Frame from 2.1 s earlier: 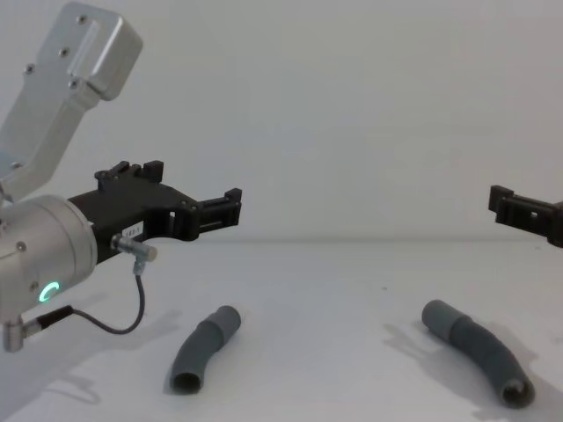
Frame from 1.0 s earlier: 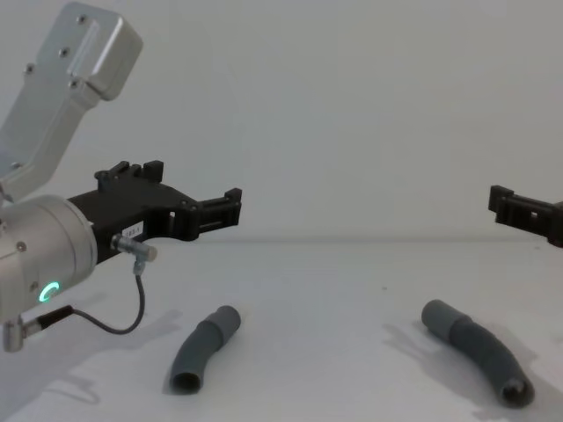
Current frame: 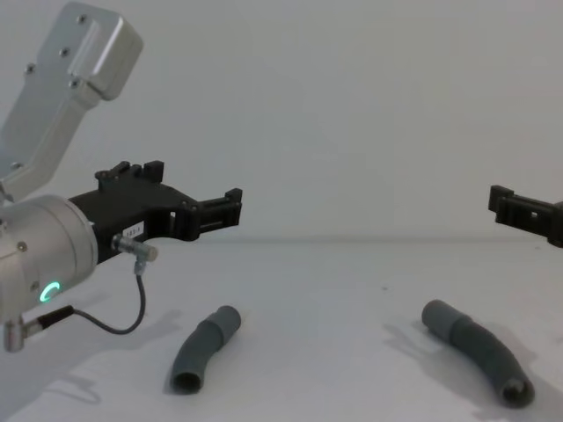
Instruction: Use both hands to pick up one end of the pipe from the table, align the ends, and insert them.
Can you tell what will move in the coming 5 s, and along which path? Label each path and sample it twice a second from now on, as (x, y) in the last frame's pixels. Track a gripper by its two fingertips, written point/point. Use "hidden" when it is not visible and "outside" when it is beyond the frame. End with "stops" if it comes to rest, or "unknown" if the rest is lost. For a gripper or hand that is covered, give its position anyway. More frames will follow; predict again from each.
robot's left gripper: (165, 169)/(239, 199) (179, 193)/(252, 219) (188, 229)/(264, 251) (171, 247)/(251, 270) (165, 279)/(245, 301) (166, 308)/(245, 327) (172, 322)/(249, 341) (186, 332)/(247, 348) (196, 337)/(239, 350) (196, 337)/(232, 349) (195, 336)/(222, 345)

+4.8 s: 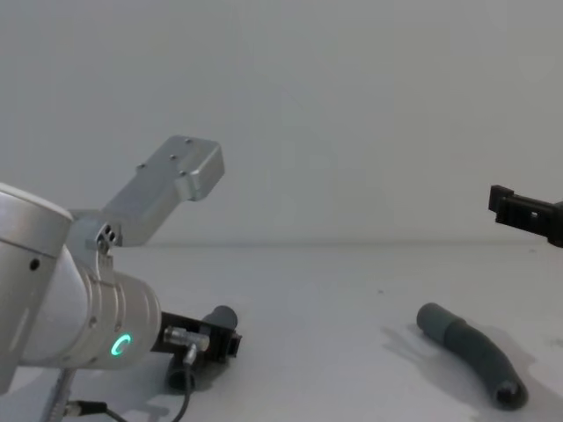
gray hose with white connector: (201, 345) (197, 343) (194, 332) (219, 275) (238, 236) (242, 221) (225, 217) (208, 213) (192, 209) (196, 212) (203, 214)
robot's left gripper: (195, 337)/(226, 347) (193, 338)/(218, 346) (193, 323)/(218, 331) (223, 263)/(246, 273) (250, 225)/(270, 237) (259, 213)/(274, 227) (255, 213)/(262, 227) (236, 218)/(234, 229) (219, 216)/(213, 225) (223, 218)/(216, 227) (231, 220)/(225, 230)

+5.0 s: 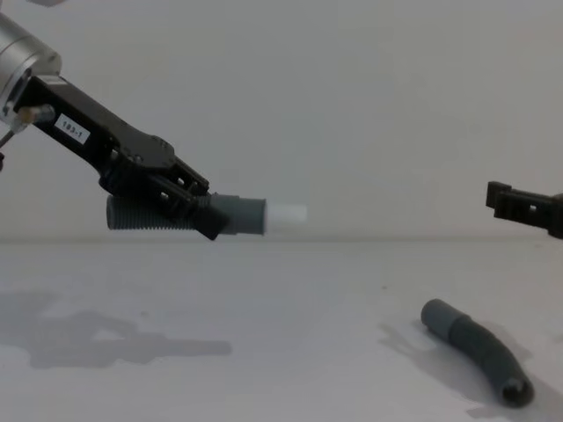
gray corrugated hose with socket: (481, 348) (481, 348) (481, 348) (481, 348) (481, 348) (481, 348) (481, 347) (478, 334) (464, 283) (449, 238) (446, 212)
robot's right gripper: (494, 194)/outside (487, 205)/outside (474, 261)/(554, 257) (461, 328)/(541, 321) (462, 350)/(539, 338) (454, 353)/(521, 339) (468, 362)/(504, 353) (477, 350)/(493, 346) (462, 298)/(477, 292) (449, 253)/(460, 244) (450, 227)/(457, 214)

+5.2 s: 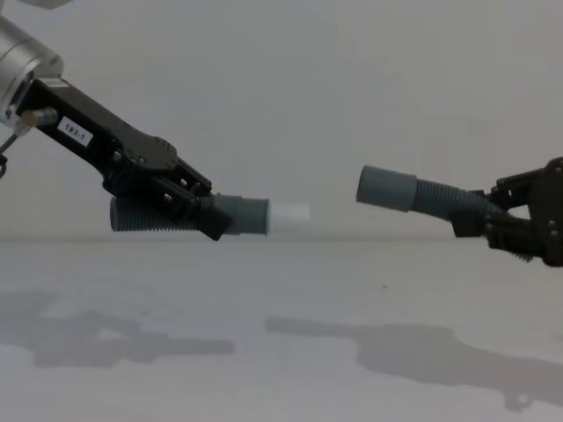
gray corrugated hose with socket: (448, 205) (459, 208) (460, 218) (452, 218) (444, 224) (434, 222) (424, 222) (415, 221) (407, 221) (404, 223) (403, 224)
robot's right gripper: (456, 222)/(460, 208) (470, 223)/(469, 206) (470, 231)/(467, 213) (461, 230)/(459, 212) (454, 239)/(453, 220) (443, 234)/(442, 216) (433, 233)/(432, 214) (423, 235)/(423, 217) (415, 236)/(415, 218) (408, 237)/(408, 219) (406, 240)/(406, 222)

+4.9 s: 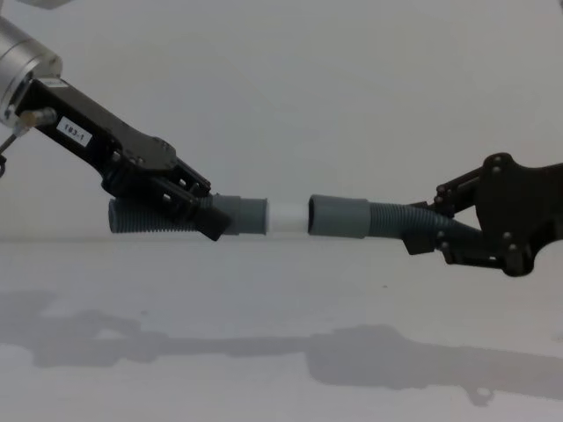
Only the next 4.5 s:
gray corrugated hose with socket: (402, 224) (405, 223) (411, 221) (414, 220) (409, 222) (405, 223) (402, 221) (395, 219) (386, 215) (377, 212)
robot's right gripper: (406, 239)/(406, 221) (410, 239)/(410, 221) (417, 236)/(417, 218) (423, 235)/(422, 218) (418, 238)/(417, 220) (411, 239)/(410, 222) (407, 237)/(407, 219) (400, 228)/(401, 211) (391, 228)/(393, 212) (382, 232)/(384, 215)

